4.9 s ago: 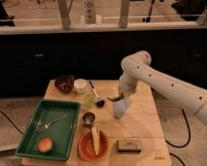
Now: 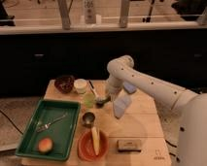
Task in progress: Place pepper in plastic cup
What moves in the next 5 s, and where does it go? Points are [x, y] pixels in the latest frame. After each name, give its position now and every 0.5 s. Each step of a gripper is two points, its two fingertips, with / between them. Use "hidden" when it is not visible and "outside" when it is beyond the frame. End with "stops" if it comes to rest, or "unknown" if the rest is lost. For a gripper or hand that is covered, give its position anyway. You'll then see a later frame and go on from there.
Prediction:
green chili pepper: [104, 101] [103, 101] [103, 101] [97, 101] [91, 102] [86, 102] [86, 101] [85, 101] [84, 99] stops
robot's right gripper: [111, 102]/[107, 98] [110, 102]/[106, 99] [109, 102]/[107, 100] [102, 100]/[101, 99] [94, 100]/[93, 99] [90, 100]/[89, 100] [90, 100]/[87, 99] [94, 102]/[81, 96] [96, 102]/[77, 95] stops

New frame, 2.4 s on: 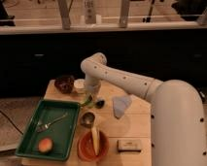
green chili pepper: [87, 102] [86, 101] [85, 101] [84, 99] stops
robot's right gripper: [90, 100]/[89, 100] [89, 100]/[88, 99] [93, 102]/[81, 97] [96, 102]/[77, 95] stops

